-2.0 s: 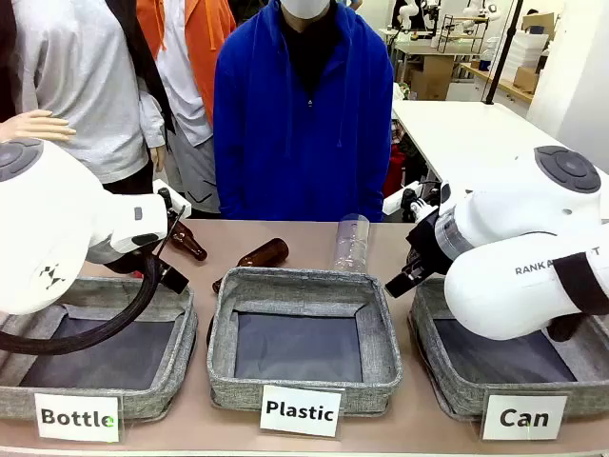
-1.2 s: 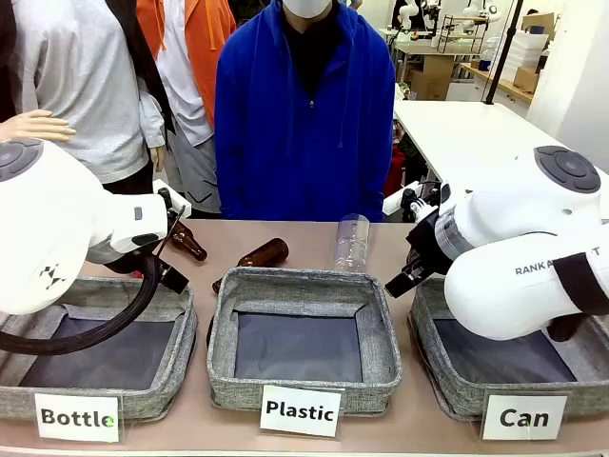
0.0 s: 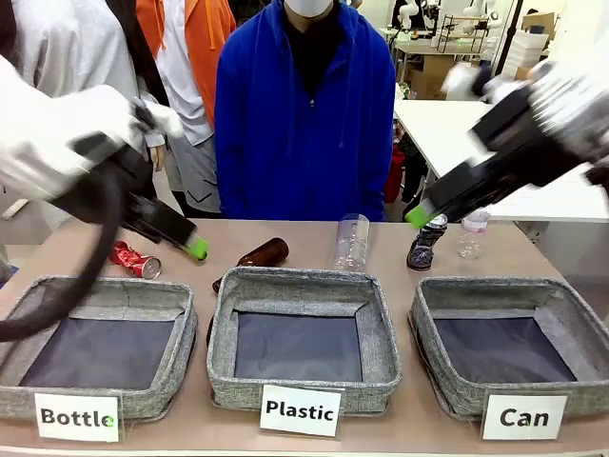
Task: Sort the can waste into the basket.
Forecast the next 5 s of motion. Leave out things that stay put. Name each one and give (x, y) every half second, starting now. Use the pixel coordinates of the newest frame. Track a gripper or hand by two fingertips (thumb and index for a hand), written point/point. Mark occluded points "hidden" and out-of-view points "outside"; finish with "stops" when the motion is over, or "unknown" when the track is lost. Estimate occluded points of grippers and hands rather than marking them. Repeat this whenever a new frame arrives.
large clear plastic bottle: (350, 250) (350, 250) (350, 250) (350, 250) (347, 244) (341, 243) (332, 284) (323, 320) (310, 338) (303, 340) (303, 340)
hand on the right: outside outside (339, 199)/(340, 214) (336, 196)/(341, 208) (334, 198)/(344, 207) (332, 211)/(346, 219) (324, 242)/(337, 254) (320, 266)/(330, 282) (325, 249)/(327, 261) (321, 199)/(320, 203) outside
robot's left gripper: (202, 252)/(165, 238) outside outside outside outside outside (91, 198)/(53, 218) (100, 195)/(61, 215) (105, 229)/(68, 234) (75, 252)/(71, 235) (57, 253)/(93, 224)
robot's right gripper: (451, 220)/(416, 223) outside outside outside outside stops

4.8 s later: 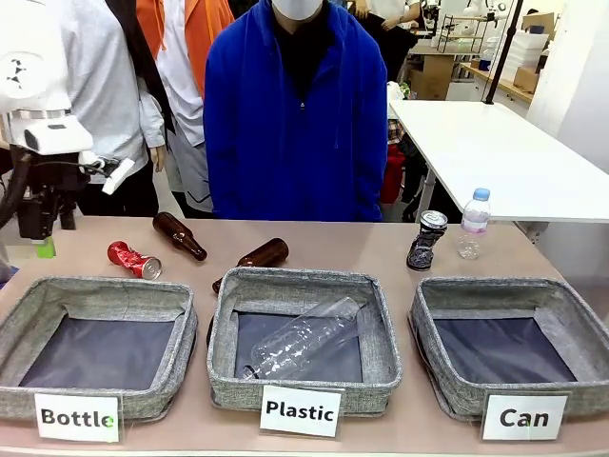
brown glass bottle: (253, 264) (253, 264) (253, 264) (253, 264) (253, 264) (253, 261) (236, 235) (199, 261) (159, 302) (128, 336) (129, 345)
crushed red can: (134, 261) (134, 261) (134, 261) (134, 261) (134, 261) (134, 261) (133, 265) (92, 257) (41, 246) (1, 236) (3, 231)
hand on the left: outside outside outside outside (258, 223)/(268, 228) (264, 241)/(274, 259) (254, 216)/(264, 236) (220, 245)/(217, 268) (181, 289)/(162, 317) (150, 325)/(119, 356) (166, 303)/(141, 324)
robot's left gripper: (48, 256)/(73, 231) (85, 253)/(123, 221) (74, 253)/(114, 222) (82, 250)/(118, 222) (96, 264)/(128, 238) (112, 270)/(142, 246) (123, 267)/(129, 262) (119, 269)/(131, 260) (46, 251)/(60, 239) outside outside

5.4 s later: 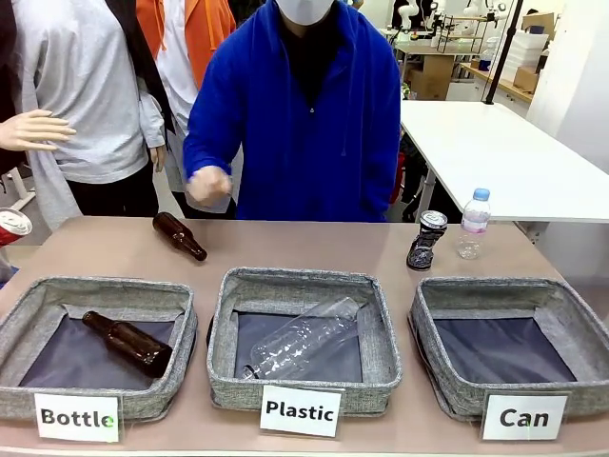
crushed red can: (4, 232) (59, 236) (220, 234) (387, 270) (463, 302) (476, 316) (489, 330) (502, 344) (509, 351) stops
hand on the left: (226, 191)/(219, 197) outside outside outside outside outside outside outside outside (292, 192)/(295, 203) outside
hand on the right: outside outside outside outside outside outside outside (449, 229)/(460, 243) outside (312, 191)/(313, 202) outside
robot's left gripper: outside (53, 257)/(66, 238) (209, 243)/(226, 230) (380, 308)/(393, 296) (455, 290)/(462, 273) (460, 289)/(467, 273) (519, 336)/(526, 319) (511, 316)/(520, 283) (514, 323)/(525, 283) (530, 327)/(541, 283) (489, 305)/(497, 251)

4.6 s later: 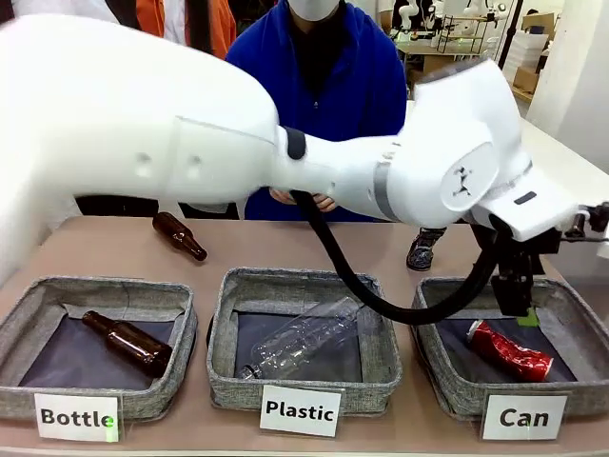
small water bottle with blue cap: hidden hidden (272, 291) (274, 308) (276, 320) stops
hand on the left: (292, 192)/(295, 203) outside (271, 277)/(276, 301) (275, 295)/(278, 319) (265, 237)/(260, 252) outside outside outside outside (229, 195)/(220, 199) (208, 217)/(194, 224)
hand on the right: (312, 191)/(313, 202) outside (303, 192)/(304, 202) (305, 190)/(307, 200) (306, 193)/(302, 207) (295, 196)/(290, 216) (285, 196)/(282, 217) (281, 196)/(278, 217) (285, 196)/(280, 217) (297, 195)/(291, 216) (304, 195)/(299, 217)
robot's left gripper: (530, 324)/(541, 278) (484, 302)/(491, 245) (546, 302)/(574, 248) (557, 293)/(586, 244) (566, 293)/(592, 243) (551, 283)/(572, 232) (435, 248)/(427, 199) (301, 227)/(288, 191) (145, 189)/(178, 185) (28, 164)/(91, 202) (27, 154)/(93, 191)
robot's right gripper: outside outside outside outside outside outside outside (590, 246)/(603, 213) (544, 266)/(577, 220) (581, 261)/outside (578, 264)/outside

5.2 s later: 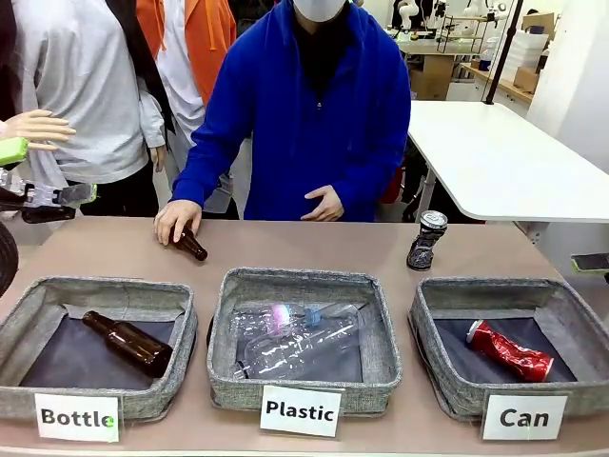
brown glass bottle: (129, 345) (129, 345) (129, 345) (131, 344) (140, 337) (136, 340) (133, 343) stops
brown glass bottle: (179, 236) (172, 212) (120, 267) (94, 338) (94, 344) (91, 344) (87, 344) stops
hand on the left: (194, 232)/(176, 241) (181, 204)/(164, 215) (133, 256)/(104, 273) (108, 320)/(73, 348) (108, 317)/(79, 344) outside outside outside outside outside outside
hand on the right: (305, 196)/(302, 218) (303, 199)/(299, 220) (300, 199)/(297, 220) (300, 201)/(298, 221) (299, 201)/(296, 221) (292, 199)/(289, 217) (285, 196)/(282, 214) (279, 194)/(276, 212) (278, 195)/(275, 213) (288, 193)/(284, 212) (295, 192)/(289, 212)
robot's left gripper: (29, 152)/(93, 189) (30, 154)/(93, 191) (9, 148)/(71, 184) outside outside outside (15, 197)/(44, 227) (139, 221)/(149, 245) (130, 218)/(143, 241) stops
robot's right gripper: (577, 264)/outside (577, 264)/outside (567, 270)/(594, 236) (526, 243)/(524, 247) (510, 236)/(510, 237) (500, 235)/(497, 242) (467, 231)/(463, 245) (447, 236)/(443, 253) (434, 234)/(427, 250) (429, 234)/(421, 250) (412, 237)/(411, 240)

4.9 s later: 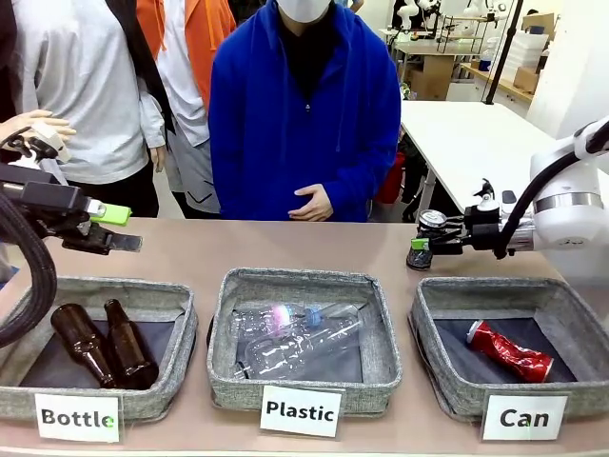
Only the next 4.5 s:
crushed red can: (510, 351) (510, 351) (510, 351) (510, 351) (510, 351) (510, 351) (510, 351) (510, 351) (514, 362) (517, 368)
crushed black can: (425, 240) (423, 237) (442, 205) (466, 216) (491, 238) (497, 243) (513, 277) (506, 304) (491, 317) (485, 319)
robot's right gripper: (413, 238)/(412, 240) (412, 235)/(409, 241) (422, 204)/(420, 211) (466, 231)/(467, 243) (466, 231)/(467, 243) (478, 245)/(479, 259) (496, 288)/(497, 300) (503, 285)/(504, 308) (505, 281)/(507, 307) (477, 274)/(478, 280)

